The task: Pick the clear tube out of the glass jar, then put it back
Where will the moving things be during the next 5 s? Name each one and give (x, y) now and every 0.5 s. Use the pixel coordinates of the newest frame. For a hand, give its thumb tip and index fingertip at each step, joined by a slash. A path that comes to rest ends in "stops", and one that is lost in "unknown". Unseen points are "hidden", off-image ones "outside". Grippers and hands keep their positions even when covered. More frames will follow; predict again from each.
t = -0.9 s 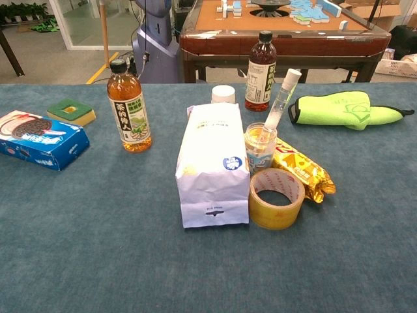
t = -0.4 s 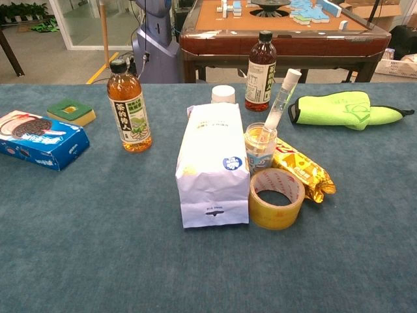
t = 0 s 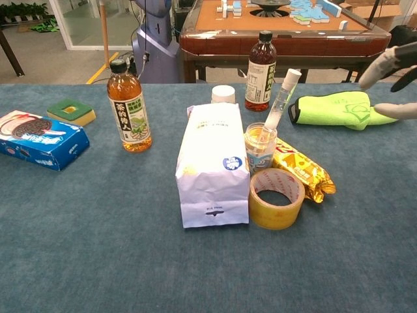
clear test tube with white stopper: (274, 117) (274, 117) (274, 117) (274, 117) (273, 114) (271, 106) (273, 75) (298, 50) (317, 51) (325, 59) (346, 73)
white and black robot hand: (375, 108)/(361, 87) (314, 116)/(304, 100) (275, 122)/(268, 108) (272, 122)/(267, 111) (269, 119)/(266, 111) (268, 111)/(264, 103) (272, 76)/(266, 71) (300, 41)/(294, 34) (318, 43)/(311, 37) (327, 50)/(320, 45) (343, 74)/(337, 65)

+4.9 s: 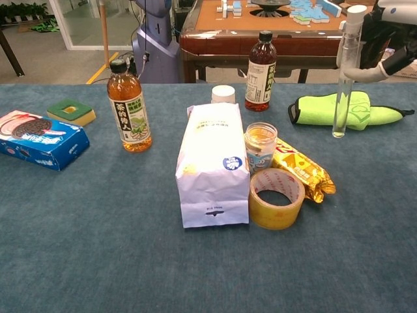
clear test tube with white stopper: (347, 72) (343, 80) (340, 84) (346, 78) (338, 73) (343, 68) (338, 82) (311, 59) (283, 61) (275, 86) (269, 109)
white and black robot hand: (344, 72)/(338, 63) (341, 79)/(335, 71) (339, 80)/(333, 73) (344, 76)/(338, 68) (338, 70)/(331, 64) (341, 67)/(335, 61) (336, 80)/(330, 73) (313, 50)/(307, 44) (284, 54)/(278, 50) (273, 88)/(268, 82) (266, 114)/(262, 106)

